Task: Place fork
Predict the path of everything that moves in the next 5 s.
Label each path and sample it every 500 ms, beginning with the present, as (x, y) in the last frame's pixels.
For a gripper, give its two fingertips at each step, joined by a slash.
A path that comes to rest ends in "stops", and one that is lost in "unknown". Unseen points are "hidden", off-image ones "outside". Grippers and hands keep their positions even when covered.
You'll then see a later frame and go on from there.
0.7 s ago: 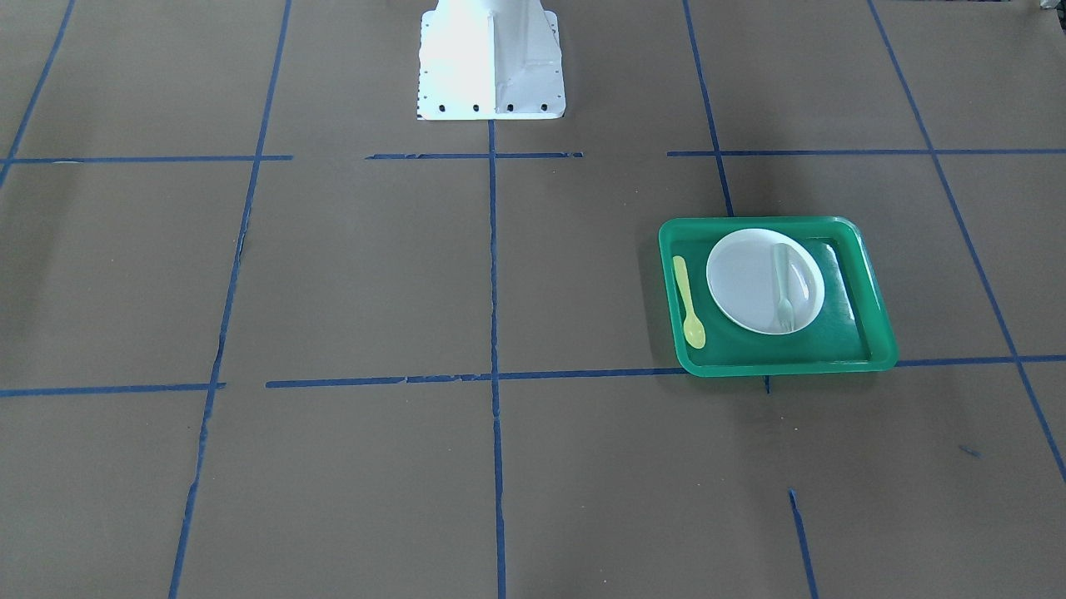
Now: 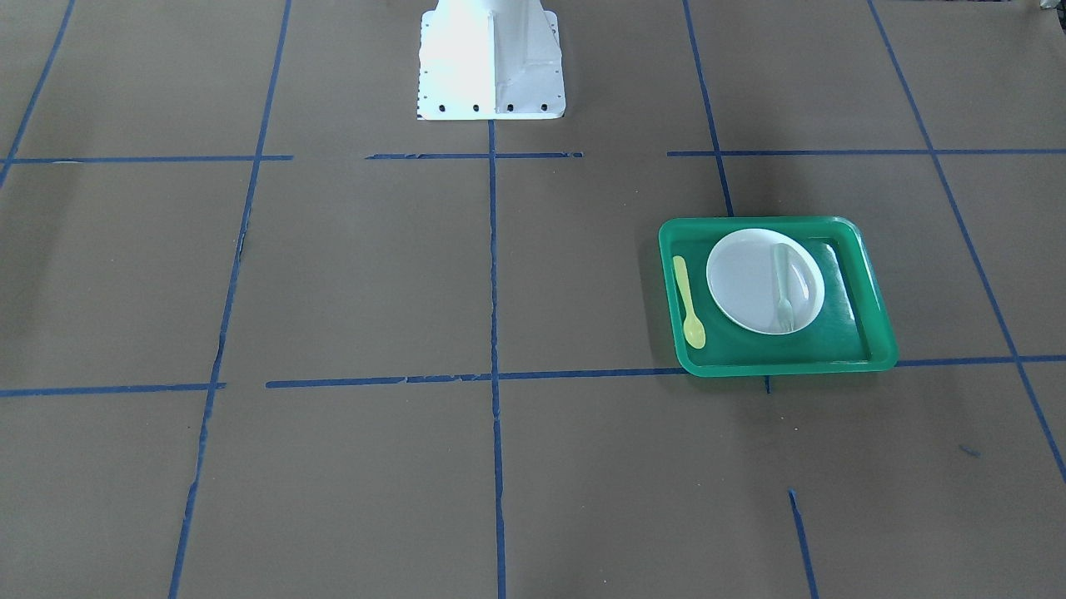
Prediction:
pale green plastic fork: (783, 288) (783, 288) (783, 288) (783, 288) (783, 288) (783, 288) (783, 288) (783, 288) (781, 291) (805, 293) (831, 295)
robot's left gripper: outside outside/(1043, 224) (955, 260)/(892, 246) (849, 275)/(793, 263) (812, 278)/(764, 269) (805, 277)/(761, 269) (798, 277)/(762, 270) (787, 275)/(767, 272) (779, 275)/(768, 274) (776, 276)/(771, 275) (808, 283)/(803, 282)

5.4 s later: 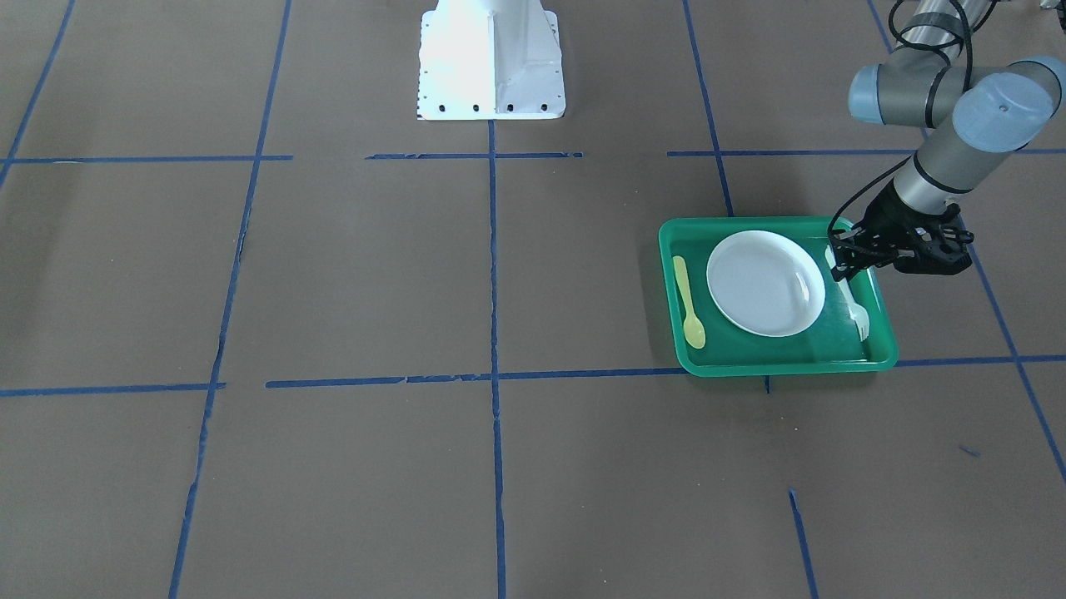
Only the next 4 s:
robot's left gripper: (843, 279)/(837, 278) (847, 280)/(842, 280) (862, 279)/(828, 277) (920, 271)/(869, 271) (1045, 256)/(988, 256) outside outside stops

